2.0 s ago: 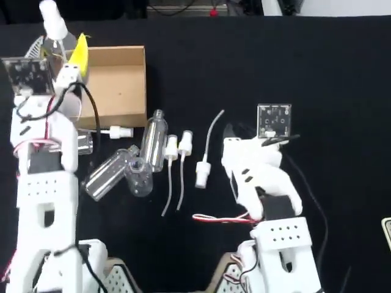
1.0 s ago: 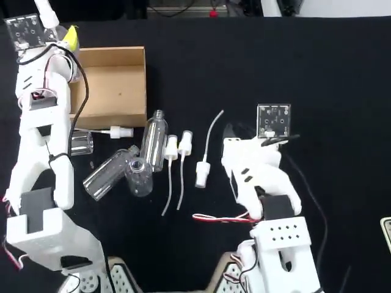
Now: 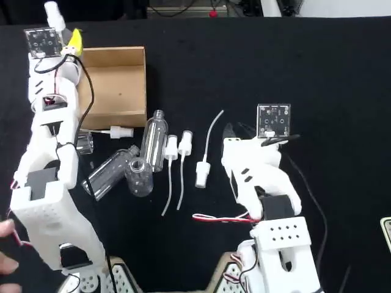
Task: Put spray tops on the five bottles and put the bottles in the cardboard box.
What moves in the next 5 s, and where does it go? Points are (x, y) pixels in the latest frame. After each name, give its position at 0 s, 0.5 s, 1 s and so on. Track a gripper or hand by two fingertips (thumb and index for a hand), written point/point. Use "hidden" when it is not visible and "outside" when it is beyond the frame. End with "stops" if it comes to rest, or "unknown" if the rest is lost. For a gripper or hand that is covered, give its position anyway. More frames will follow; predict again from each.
clear bottle with white spray top: (65, 42) (67, 44) (69, 46) (70, 48) (71, 49) (71, 50) (71, 50) (72, 50) (72, 50) (74, 50) (74, 52)
left gripper: (50, 33)/(76, 29) (52, 35)/(78, 30) (54, 37)/(80, 32) (56, 39)/(81, 33) (57, 40)/(82, 34) (57, 41)/(82, 35) (58, 41)/(83, 35) (58, 41)/(84, 35) (58, 41)/(84, 35) (58, 43)/(93, 36) (56, 44)/(97, 36)
human hand: (21, 289)/(18, 265) (21, 273)/(17, 248) (21, 258)/(17, 231) (22, 247)/(18, 218) (27, 253)/(24, 222) (32, 259)/(29, 225) (31, 258)/(28, 227) (30, 258)/(27, 229) (30, 257)/(26, 230) (23, 262)/(17, 232) (14, 268)/(6, 238)

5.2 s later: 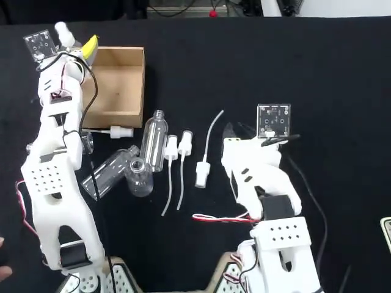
left gripper: (56, 44)/(97, 35) (44, 54)/(89, 46) (48, 85)/(93, 80) (55, 121)/(100, 120) (63, 156)/(106, 160) (83, 166)/(120, 177) (111, 171)/(147, 189) (117, 174)/(150, 193) (116, 164)/(153, 182) (121, 162)/(162, 179) (124, 160)/(165, 174)

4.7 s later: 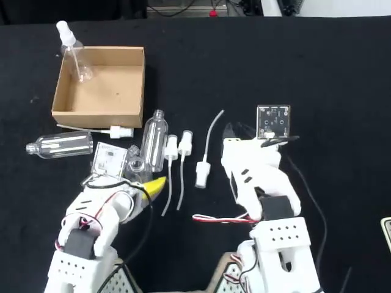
clear plastic bottle: (139, 176) (139, 176) (137, 175) (148, 181) (154, 188) (153, 192) stops
white spray top with tube: (206, 156) (206, 156) (206, 156) (206, 156) (206, 156) (206, 156) (217, 154) (235, 151) (253, 148) (262, 155) (263, 160)
left gripper: (123, 161)/(166, 178) (124, 159)/(164, 172) (126, 158)/(161, 168) (140, 163)/(170, 178) (148, 171)/(176, 187) (147, 175)/(174, 192) (147, 177)/(173, 195) stops
right gripper: (229, 124)/(236, 123) (229, 124)/(236, 123) (229, 124)/(236, 123) (229, 124)/(236, 123) (220, 135)/(230, 134) (205, 153)/(219, 152) (210, 159)/(225, 157) (229, 157)/(242, 155) (247, 155)/(260, 153) (256, 152)/(272, 149) (259, 156)/(273, 147)

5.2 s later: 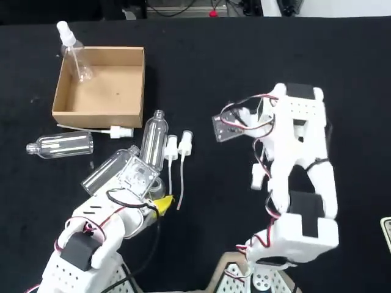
white spray top with tube: (263, 160) (263, 160) (263, 159) (263, 160) (261, 159) (260, 162) (258, 164) (255, 155) (254, 143) (252, 139) (251, 140)
right gripper: (261, 160)/(273, 146) (259, 165)/(272, 153) (256, 173)/(270, 160) (257, 175)/(270, 164) (254, 175)/(268, 164) (251, 176)/(264, 166) (248, 179)/(259, 167) (240, 155)/(250, 144) (237, 135)/(247, 124) (237, 133)/(247, 121) (236, 136)/(245, 123)

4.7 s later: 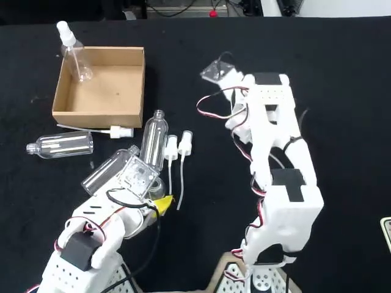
clear plastic bottle: (153, 195) (153, 195) (153, 195) (153, 195) (153, 193) (154, 181) (145, 173) stops
white spray top with tube: (251, 139) (252, 141) (253, 137) (257, 133) (242, 98) (211, 78) (179, 87) (164, 94) (151, 101) (144, 107) (144, 116)
left gripper: (147, 178)/(173, 196) (147, 178)/(173, 196) (147, 178)/(173, 196) (147, 178)/(173, 196) (147, 176)/(174, 193) (148, 163)/(177, 179) (138, 155)/(169, 167) stops
right gripper: (236, 133)/(246, 121) (236, 138)/(245, 125) (238, 137)/(246, 123) (241, 128)/(252, 118) (231, 82)/(247, 77) (203, 68)/(221, 63) (166, 81)/(187, 74) (150, 88)/(172, 78) (137, 94)/(158, 82) (130, 100)/(151, 88) (131, 109)/(151, 96)

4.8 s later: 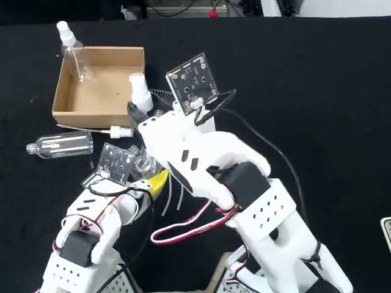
white spray top with tube: (144, 110) (145, 124) (147, 139) (147, 149) (145, 152) (145, 156) (146, 159) (147, 162) stops
right gripper: (130, 103)/(150, 90) (132, 119)/(152, 105) (134, 135)/(154, 120) (134, 147)/(154, 131) (133, 154)/(151, 135) (133, 158)/(151, 139) (134, 162)/(152, 144) (135, 163)/(155, 146) (139, 156)/(157, 141) (146, 147)/(159, 135) (153, 137)/(161, 129)

